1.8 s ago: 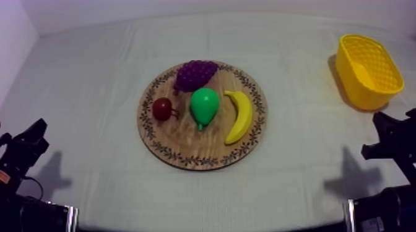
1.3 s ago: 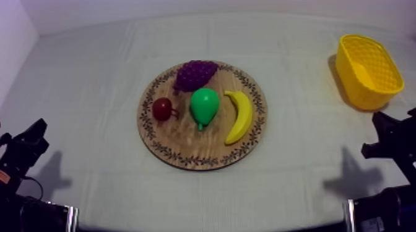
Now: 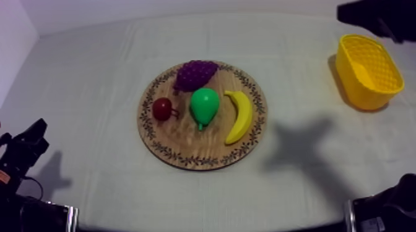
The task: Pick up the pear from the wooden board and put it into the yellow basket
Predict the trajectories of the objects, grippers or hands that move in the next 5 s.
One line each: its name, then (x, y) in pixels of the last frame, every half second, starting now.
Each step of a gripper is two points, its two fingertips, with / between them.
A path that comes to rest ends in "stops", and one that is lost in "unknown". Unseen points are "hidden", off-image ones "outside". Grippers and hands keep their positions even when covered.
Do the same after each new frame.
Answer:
green pear: (205, 107) (205, 107) (205, 107) (205, 107) (205, 107) (206, 107) (207, 108) (209, 109) (242, 92) (296, 63) (350, 34)
right gripper: (339, 17)/(339, 8) (257, 38)/(254, 12) (227, 75)/(228, 50) (204, 92)/(207, 69) (192, 95)/(204, 78) (191, 99)/(209, 85) (193, 103)/(213, 91) (196, 108)/(216, 97) (230, 92)/(250, 83) (286, 63)/(304, 55) (342, 33)/(357, 28)

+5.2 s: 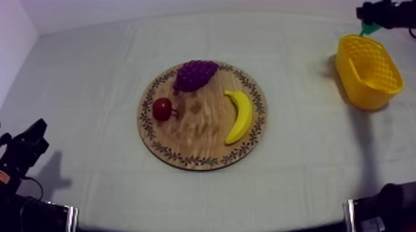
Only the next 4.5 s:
green pear: (371, 23) (372, 52) (372, 65) (371, 72) (372, 80) (369, 83) stops
right gripper: (364, 21)/(379, 17) (365, 50)/(381, 47) (364, 62)/(381, 59) (363, 65)/(379, 60) (367, 61)/(379, 54) (361, 69)/(370, 58) (366, 90)/(372, 81) (372, 112)/(376, 106) (373, 119)/(377, 114) (374, 119)/(378, 114)

